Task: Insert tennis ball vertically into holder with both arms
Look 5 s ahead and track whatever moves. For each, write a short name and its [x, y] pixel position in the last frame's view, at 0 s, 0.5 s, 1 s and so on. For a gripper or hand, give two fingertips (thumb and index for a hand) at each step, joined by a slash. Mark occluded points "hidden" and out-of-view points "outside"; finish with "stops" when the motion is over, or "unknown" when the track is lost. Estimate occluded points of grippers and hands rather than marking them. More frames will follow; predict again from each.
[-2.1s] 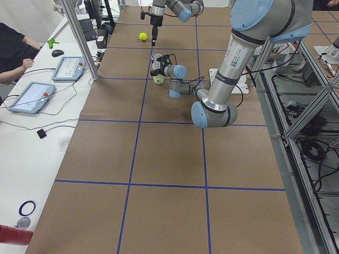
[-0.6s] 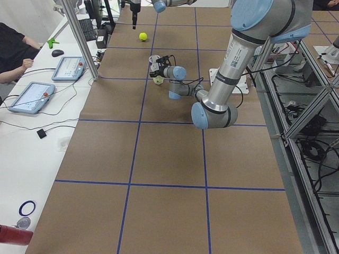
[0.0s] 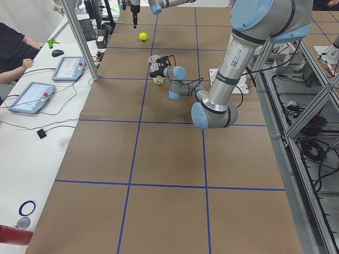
yellow tennis ball: [143, 36] [143, 36] [143, 36] [143, 36] [143, 36] [143, 36] [141, 34] [138, 31] [135, 27] [133, 23] [132, 24]
robot's right gripper: [136, 29]/[135, 24] [139, 32]/[138, 26] [141, 34]/[140, 29] [143, 38]/[142, 32] [145, 40]/[143, 34] [145, 41]/[144, 35] [145, 41]/[144, 36] [141, 36]/[140, 32] [137, 31]/[137, 27] [135, 27]/[135, 24] [133, 26]/[133, 24]

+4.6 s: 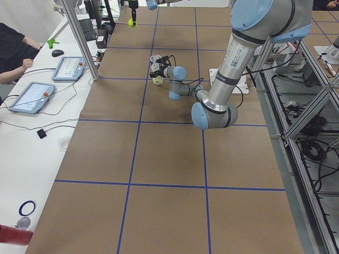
yellow tennis ball: [132, 23] [132, 25] [134, 27] [139, 31] [144, 38] [150, 47] [152, 48] [153, 50] stops
robot's right gripper: [135, 27]/[135, 24] [133, 27]/[133, 25] [135, 31]/[136, 29] [140, 34]/[141, 33] [147, 43]/[147, 41] [152, 50]/[152, 47] [154, 53]/[154, 50] stops

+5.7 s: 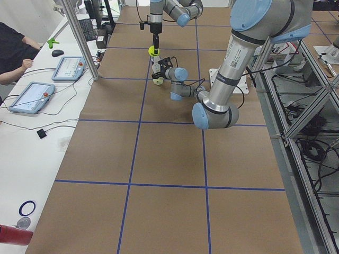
yellow tennis ball: [154, 51] [155, 52] [155, 61] [156, 68] [155, 70] stops
robot's left gripper: [153, 75]/[163, 71] [152, 74]/[162, 70] [152, 75]/[162, 70] [152, 75]/[162, 71] [151, 75]/[161, 71] [151, 78]/[161, 73] [152, 80]/[162, 75] [154, 78]/[164, 74] [155, 81]/[166, 76] [142, 91]/[153, 86] [124, 112]/[134, 103]
robot's right gripper: [155, 55]/[155, 52] [156, 56]/[156, 53] [157, 57]/[156, 53] [157, 56]/[156, 52] [157, 56]/[156, 51] [157, 53]/[156, 49] [154, 45]/[154, 41] [153, 43]/[153, 40] [151, 41]/[151, 38] [149, 38]/[149, 34] [143, 30]/[145, 26]

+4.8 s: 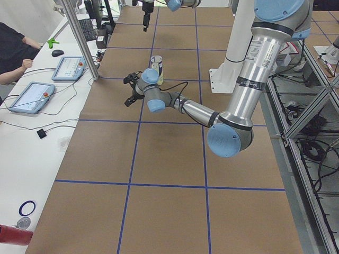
hand on the right: outside [45, 44]/[47, 43] [44, 44]/[46, 43] [43, 45]/[45, 43] [44, 40]/[48, 38] [46, 38]/[51, 35] [48, 39]/[52, 37] stops
robot's left gripper: [128, 105]/[139, 98] [114, 126]/[123, 114] [111, 142]/[120, 129] [111, 152]/[123, 138] [114, 164]/[125, 147] [122, 176]/[126, 157] [119, 175]/[124, 156] [124, 184]/[129, 165] [130, 185]/[134, 167] [131, 184]/[135, 166] [132, 182]/[136, 164]
robot's right gripper: [145, 32]/[147, 29] [141, 26]/[144, 22] [141, 22]/[143, 18] [142, 12]/[143, 7] [149, 6]/[149, 2] [157, 4]/[158, 0] [160, 4]/[160, 0] [161, 5]/[162, 2] [162, 7]/[163, 3] [163, 6]/[164, 3] [165, 6]/[165, 2]

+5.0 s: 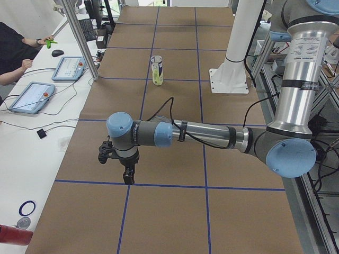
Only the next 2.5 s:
green-handled reacher tool: [58, 32] [57, 32] [57, 32] [55, 31] [51, 26] [48, 23]
hand on the right: [50, 40]/[53, 39] [50, 40]/[53, 39] [49, 40]/[53, 40] [47, 40]/[50, 39] [41, 34]/[45, 33] [37, 29]/[41, 29]

